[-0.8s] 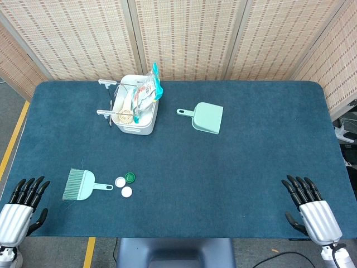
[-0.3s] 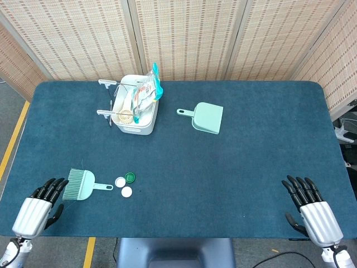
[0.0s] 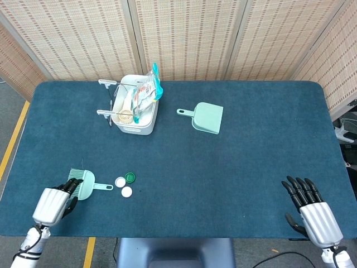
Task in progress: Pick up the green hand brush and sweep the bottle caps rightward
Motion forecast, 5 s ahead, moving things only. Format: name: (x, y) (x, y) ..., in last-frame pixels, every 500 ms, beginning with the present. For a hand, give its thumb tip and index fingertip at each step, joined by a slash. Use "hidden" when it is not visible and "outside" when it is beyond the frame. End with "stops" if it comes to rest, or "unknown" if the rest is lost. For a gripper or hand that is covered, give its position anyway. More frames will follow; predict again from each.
green hand brush: (84, 185) (84, 185) (84, 185) (83, 188) (82, 189) (87, 187) (105, 183) (114, 182) (117, 183) (119, 183) (127, 185)
left robot hand: (76, 198)/(83, 180) (96, 195)/(102, 178) (105, 195)/(112, 178) (104, 193)/(110, 179) (103, 192)/(107, 179) (104, 190)/(108, 178) (114, 185)/(114, 175) (117, 180)/(117, 170) (119, 178)/(118, 168) (121, 177)/(120, 167) (130, 180)/(129, 169)

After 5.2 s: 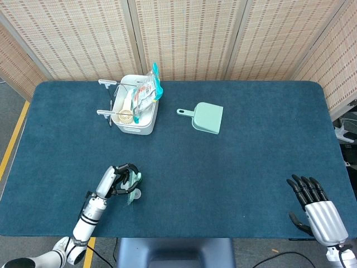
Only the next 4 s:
green hand brush: (133, 186) (148, 188) (127, 182) (137, 186) (160, 192) (131, 176) (108, 181) stops
green bottle cap: (137, 178) hidden (148, 178) (148, 178) hidden (160, 178) stops
white bottle cap: (125, 185) (136, 189) (136, 189) (138, 189) hidden (158, 189) stops
white bottle cap: (136, 194) (146, 194) (146, 194) (146, 194) hidden (156, 199) stops
left robot hand: (137, 183)/(137, 172) (152, 186)/(153, 175) (131, 179)/(132, 169) (142, 184)/(143, 174) (166, 193)/(168, 183) (142, 182)/(144, 173) (124, 188)/(127, 179) (124, 190)/(133, 162) (55, 206)/(51, 177)
right robot hand: (290, 213)/(287, 180) (291, 213)/(288, 179) (290, 214)/(287, 180) (293, 213)/(290, 179) (298, 211)/(298, 177) (298, 212)/(298, 177) (295, 213)/(293, 180) stops

